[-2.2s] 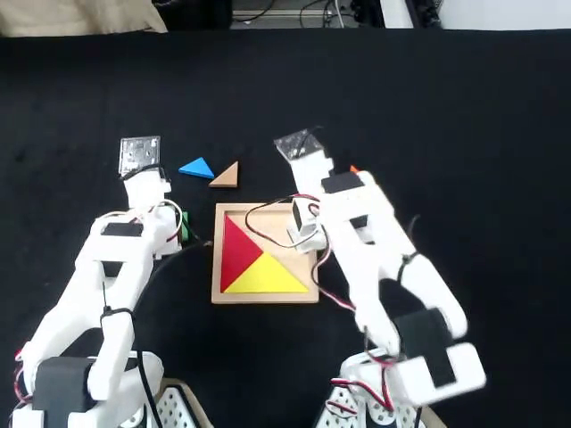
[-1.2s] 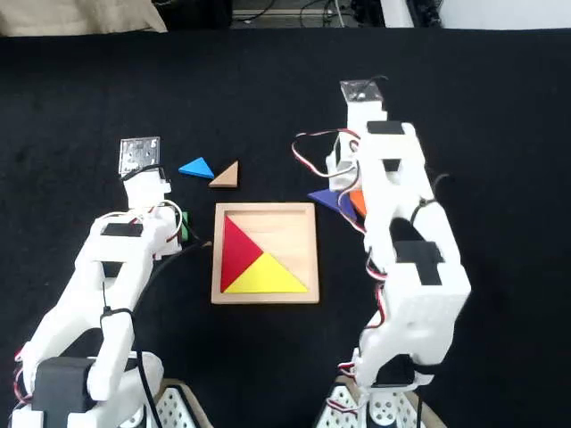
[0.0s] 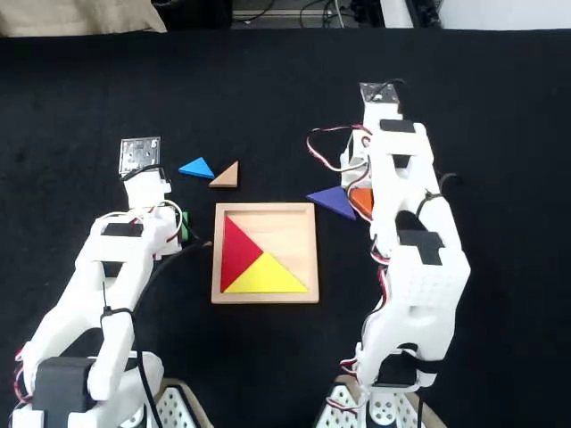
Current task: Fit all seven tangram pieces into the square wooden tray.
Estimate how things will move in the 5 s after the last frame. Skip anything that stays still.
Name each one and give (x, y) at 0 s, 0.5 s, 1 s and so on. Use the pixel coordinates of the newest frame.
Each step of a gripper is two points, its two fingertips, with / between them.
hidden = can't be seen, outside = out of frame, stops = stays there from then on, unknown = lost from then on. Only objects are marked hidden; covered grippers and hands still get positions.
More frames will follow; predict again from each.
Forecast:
square wooden tray: (266, 253) (266, 253) (266, 253) (266, 253) (266, 253) (266, 253) (270, 254) (275, 255) (278, 256) (278, 256) (272, 261)
large red triangle: (237, 253) (237, 253) (237, 253) (237, 253) (237, 253) (237, 253) (242, 253) (247, 253) (252, 253) (252, 253) (244, 262)
large yellow triangle: (265, 277) (265, 277) (265, 277) (265, 277) (265, 277) (265, 277) (269, 278) (274, 280) (278, 281) (278, 281) (274, 286)
orange parallelogram: (362, 192) (338, 209) (313, 227) (294, 242) (291, 249) (293, 254) (299, 258) (306, 262) (311, 265) (311, 265) (304, 264)
right gripper: (352, 189)/(374, 189) (327, 210)/(349, 207) (303, 230)/(325, 225) (284, 246)/(306, 241) (281, 252)/(303, 246) (281, 254)/(305, 248) (284, 255)/(305, 249) (287, 255)/(305, 249) (291, 255)/(305, 249) (316, 240)/(330, 236) (320, 231)/(334, 226)

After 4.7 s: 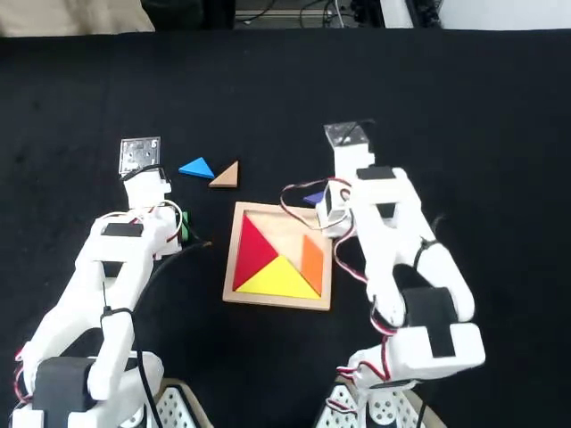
square wooden tray: (278, 256) (268, 264) stops
large red triangle: (252, 253) (238, 267) stops
orange parallelogram: (311, 265) (299, 264) stops
purple triangle: (333, 200) hidden hidden hidden (333, 200) (333, 200) (333, 199) (332, 205) (298, 224) (290, 230) (287, 231)
right gripper: (332, 232)/(346, 228) (311, 230)/(326, 225) (317, 224)/(333, 212) (323, 217)/(341, 199) (328, 210)/(348, 185) (325, 209)/(345, 186) (324, 207)/(343, 188) (323, 211)/(343, 194) (289, 231)/(308, 214) (280, 237)/(301, 220) (277, 237)/(298, 220)

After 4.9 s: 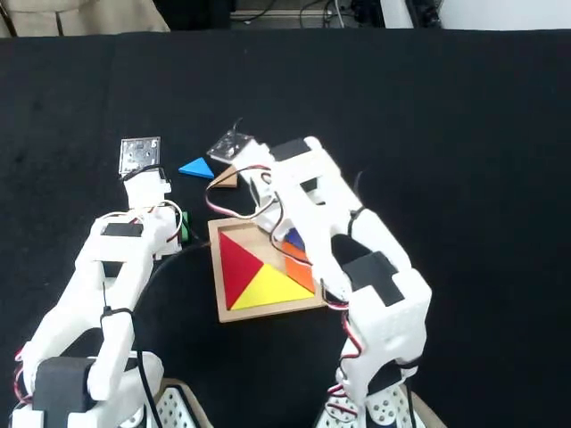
small tan triangle: (227, 177) (227, 177) (227, 177) (227, 177) (227, 177) hidden (227, 177) hidden hidden (195, 199) (195, 199)
left gripper: (161, 243)/(171, 243) (161, 243)/(171, 243) (161, 243)/(171, 243) (178, 228)/(193, 230) (201, 210)/(219, 214) (219, 182)/(244, 186) (214, 175)/(240, 177) (219, 178)/(243, 183) (207, 185)/(232, 194) (194, 192)/(220, 204) (190, 195)/(217, 208)
right gripper: (277, 238)/(299, 221) (274, 235)/(296, 218) (274, 249)/(294, 234) (295, 239)/(313, 228) (322, 223)/(338, 216) (356, 197)/(371, 194) (362, 193)/(377, 192) stops

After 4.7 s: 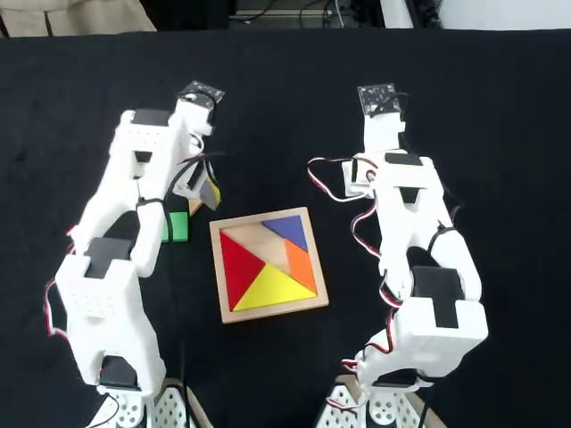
small tan triangle: (195, 199) (195, 199) (195, 199) (196, 199) (196, 199) (195, 199) (194, 200) (189, 200) (208, 213) (250, 242) (273, 256)
left gripper: (189, 195)/(216, 209) (190, 194)/(217, 208) (191, 193)/(218, 207) (192, 191)/(218, 206) (193, 189)/(218, 204) (189, 191)/(212, 206) (187, 193)/(209, 208) (184, 193)/(202, 206) (207, 206)/(226, 215) (244, 235)/(264, 239) (264, 248)/(284, 250)

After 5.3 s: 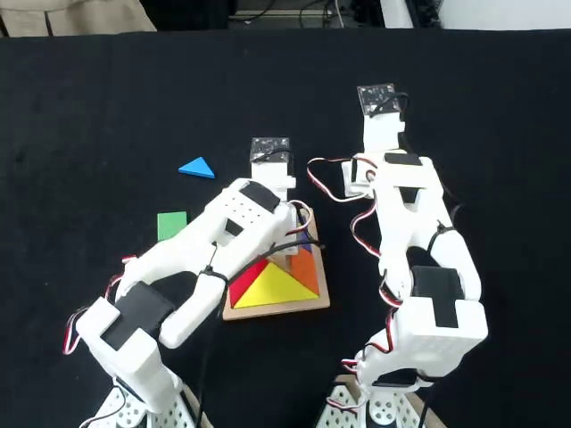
purple triangle: (294, 229) (298, 230) (302, 231) stops
small tan triangle: (279, 259) (284, 259) (289, 260) stops
green square: (173, 226) (173, 226) (173, 226) (173, 226) (173, 226) (173, 226) (173, 226) (173, 226) (173, 226) (174, 212) hidden
left gripper: (270, 251)/(290, 252) (263, 248)/(283, 251) (256, 246)/(276, 250) (244, 241)/(263, 245) (223, 229)/(244, 235) (203, 218)/(224, 225) (170, 213)/(190, 223) (139, 217)/(155, 235) (168, 221)/(177, 257) (169, 207)/(175, 241) (165, 182)/(173, 210)

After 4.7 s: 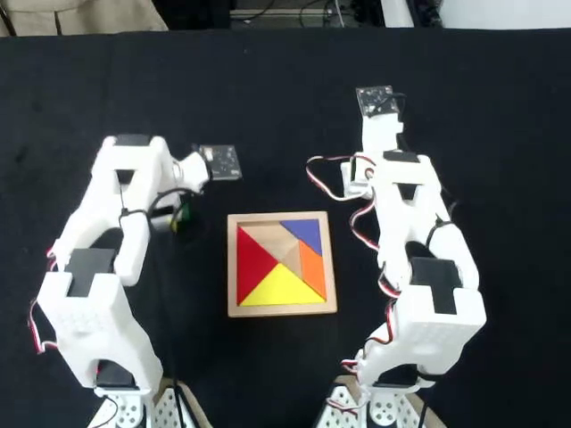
green square: (174, 212) hidden hidden hidden hidden hidden hidden (282, 244) (286, 247) stops
left gripper: (170, 202)/(173, 231) (161, 169)/(173, 195) (198, 192)/(214, 217) (235, 216)/(255, 238) (265, 235)/(288, 255) (262, 234)/(286, 254) (260, 234)/(284, 255) (260, 235)/(288, 258) (267, 232)/(297, 253) (262, 229)/(288, 246) (252, 231)/(271, 244)

